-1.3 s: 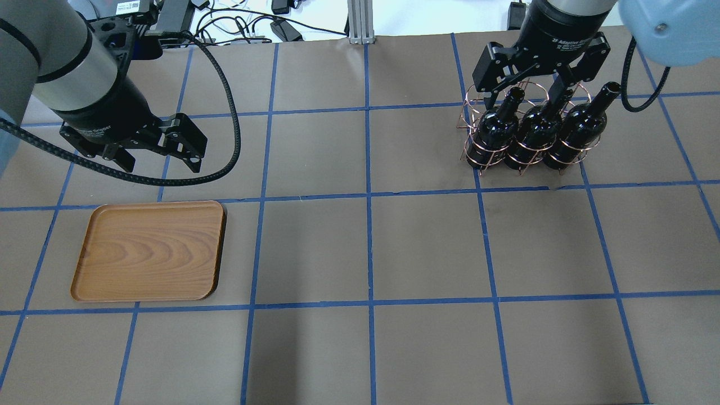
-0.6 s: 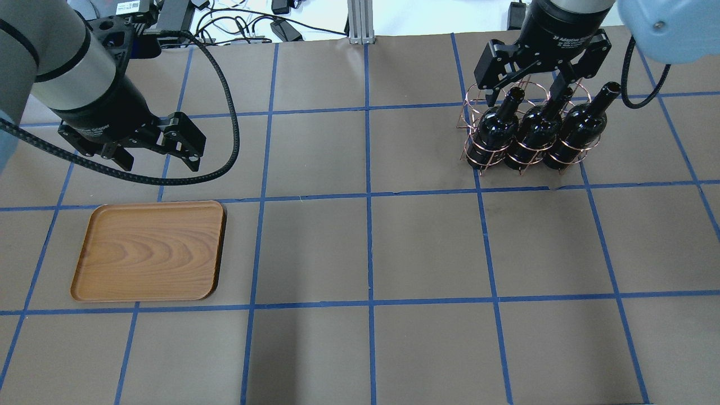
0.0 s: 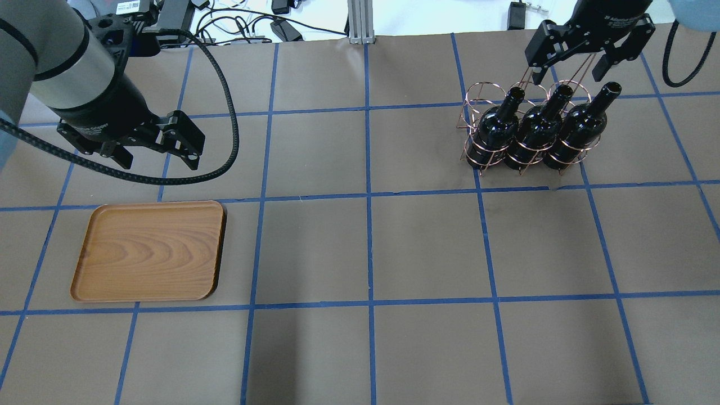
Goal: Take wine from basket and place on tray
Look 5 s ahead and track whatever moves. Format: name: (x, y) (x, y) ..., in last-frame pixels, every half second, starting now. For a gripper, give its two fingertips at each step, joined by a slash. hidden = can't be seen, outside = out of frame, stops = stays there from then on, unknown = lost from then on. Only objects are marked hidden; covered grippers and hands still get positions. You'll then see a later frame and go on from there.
dark wine bottle: (538, 128) (538, 127) (539, 125) (540, 124) (557, 107) (543, 131) (468, 168) (399, 184) (343, 199) (294, 230) (277, 247)
robot's left gripper: (133, 163)/(194, 164) (133, 164)/(194, 164) (134, 163)/(195, 164) (135, 164)/(196, 164) (131, 161)/(191, 161) (126, 158)/(187, 158) (112, 158)/(174, 156) (47, 152)/(109, 148) (17, 164)/(80, 162) (12, 172)/(75, 170) (3, 175)/(66, 175)
robot's right gripper: (536, 81)/(592, 78) (539, 92)/(589, 90) (537, 101)/(575, 99) (550, 98)/(568, 98) (574, 68)/(595, 67) (554, 92)/(577, 90) (467, 136)/(489, 135) (383, 156)/(403, 158) (327, 174)/(345, 177) (270, 208)/(288, 213) (237, 239)/(254, 244)

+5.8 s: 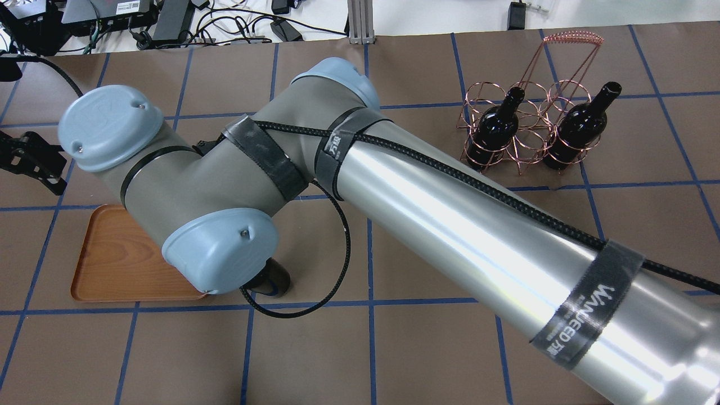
dark wine bottle: (261, 270) (261, 270) (261, 270) (261, 270) (261, 270) (261, 270) (261, 270) (261, 270) (261, 270) (262, 268) (226, 250)
robot's left gripper: outside/(60, 189) outside/(53, 195) (16, 187)/(76, 188) (101, 181)/(162, 182) (181, 204)/(237, 204) (208, 225)/(261, 227) (213, 240)/(263, 243) (217, 250)/(259, 253) (219, 255)/(258, 258) (232, 254)/(250, 255) (215, 233)/(234, 234)
robot's right gripper: (230, 254)/(248, 260) (214, 247)/(262, 261) (250, 197)/(305, 209) (376, 127)/(436, 129) (477, 109)/(537, 107) (488, 104)/(550, 101) stops

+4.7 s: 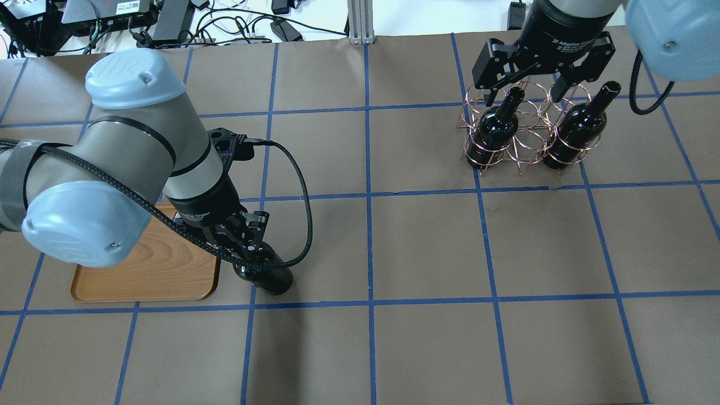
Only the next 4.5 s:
dark wine bottle: (262, 267) (195, 236) (141, 219) (124, 225) stops
robot's left gripper: (231, 251)/(249, 252) (175, 209)/(195, 211) (87, 199)/(105, 202) (75, 204)/(91, 207) (74, 204)/(90, 207) (73, 205)/(92, 208) (37, 193)/(88, 196) (53, 182)/(116, 178) (116, 165)/(177, 160) (141, 157)/(199, 154)

